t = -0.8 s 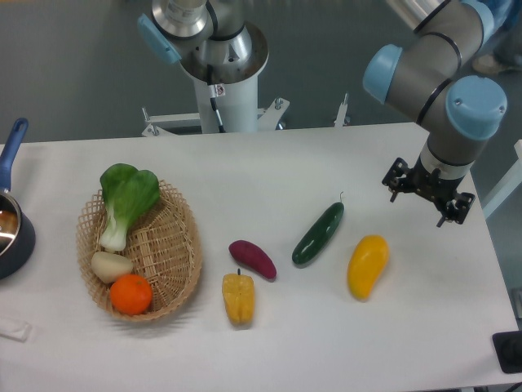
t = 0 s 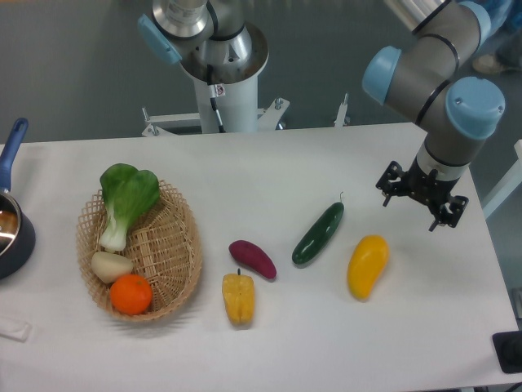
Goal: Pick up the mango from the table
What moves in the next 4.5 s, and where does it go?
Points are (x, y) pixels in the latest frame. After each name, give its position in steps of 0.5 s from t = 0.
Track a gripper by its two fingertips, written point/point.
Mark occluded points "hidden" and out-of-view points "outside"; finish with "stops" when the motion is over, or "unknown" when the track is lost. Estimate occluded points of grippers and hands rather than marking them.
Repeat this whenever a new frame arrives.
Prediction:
yellow mango: (368, 266) (368, 266) (368, 266) (368, 266) (367, 267) (368, 268) (377, 263) (395, 253) (410, 241) (414, 235)
gripper: (430, 227)/(387, 204) (422, 229)/(381, 207) (406, 251)/(363, 235) (395, 259)/(352, 246) (387, 266)/(346, 253) (376, 266)/(354, 259) (382, 262)/(365, 257) (404, 251)/(386, 247) (420, 238)/(402, 233) (426, 226)/(408, 220)

